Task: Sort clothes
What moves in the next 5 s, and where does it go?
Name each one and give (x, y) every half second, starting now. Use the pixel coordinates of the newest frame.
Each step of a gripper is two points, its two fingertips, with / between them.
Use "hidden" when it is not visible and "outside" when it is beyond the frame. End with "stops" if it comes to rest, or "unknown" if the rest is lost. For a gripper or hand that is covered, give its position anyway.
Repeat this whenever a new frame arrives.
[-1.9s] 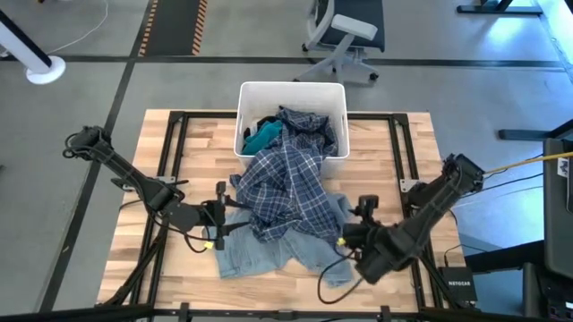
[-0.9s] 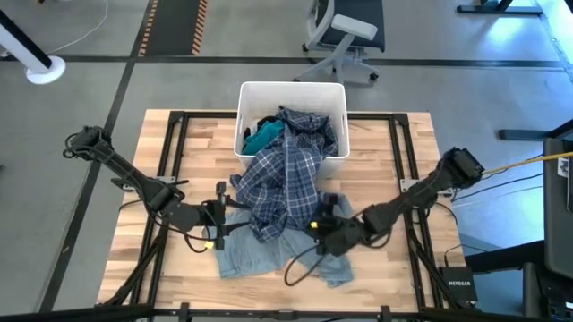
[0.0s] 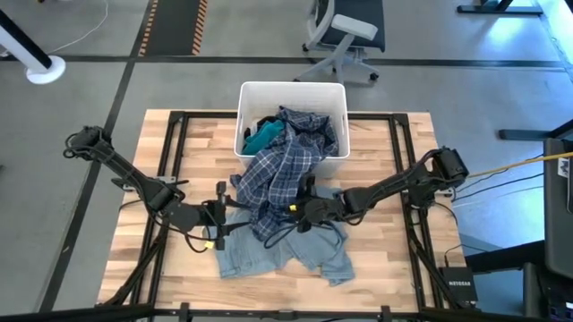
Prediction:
blue plaid shirt: (282, 171) (282, 166) (291, 150) (297, 139) (293, 148) (292, 146) (293, 140) (293, 140) (293, 140) (290, 140) (286, 138)
robot's right gripper: (285, 197)/(285, 196) (279, 165)/(279, 164) (306, 76)/(306, 76) (318, 63)/(318, 62) (289, 105)/(290, 99) (303, 108)/(305, 91) (323, 159)/(319, 142) (332, 179)/(324, 170) (324, 180)/(314, 175) (306, 172)/(296, 167) (293, 151)/(290, 148)

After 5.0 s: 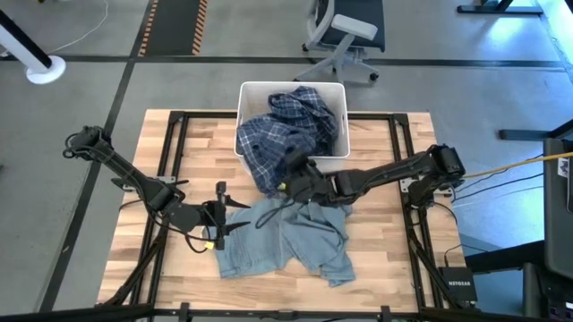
blue plaid shirt: (286, 138) (283, 131) (286, 128) (289, 126) (292, 126) (294, 127) stops
robot's right gripper: (293, 151)/(290, 148) (297, 96)/(297, 96) (327, 79)/(327, 78) (318, 105)/(320, 95) (328, 104)/(332, 87) (321, 150)/(318, 133) (333, 187)/(329, 171) (330, 201)/(328, 183) (323, 206)/(322, 188) (318, 216)/(318, 198) (312, 221)/(312, 207)

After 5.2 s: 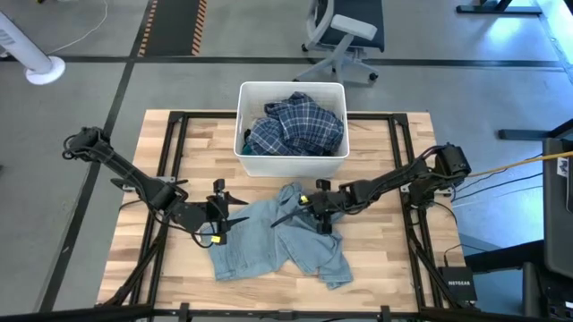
light blue denim garment: (284, 238) (281, 238) (267, 225) (290, 170) (312, 116) (328, 75) (335, 65) (319, 88) (302, 111) (296, 115) (296, 115)
robot's right gripper: (312, 216)/(312, 209) (306, 209)/(305, 206) (296, 189)/(296, 185) (302, 142)/(303, 137) (335, 66)/(338, 61) outside outside (293, 47)/(294, 42) (282, 96)/(282, 93) (285, 122)/(284, 118) (289, 122)/(285, 104)

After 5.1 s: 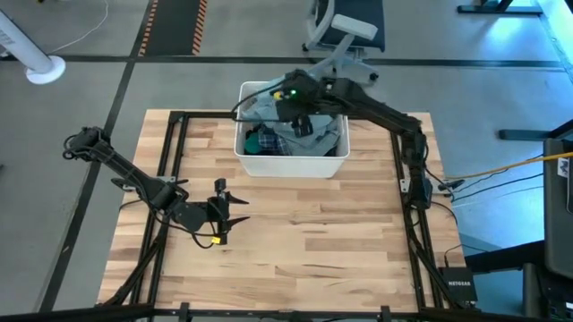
robot's left gripper: (249, 204)/(249, 216) (249, 205)/(249, 218) (249, 204)/(250, 216) (234, 190)/(234, 199) (222, 195)/(221, 200) (224, 191)/(224, 192) stops
robot's right gripper: (288, 117)/(285, 98) (310, 122)/(307, 100) (341, 146)/(340, 125) (347, 169)/(349, 149) (354, 177)/(356, 168) (358, 178)/(358, 177) (359, 182)/(359, 181) (354, 191)/(354, 190) stops

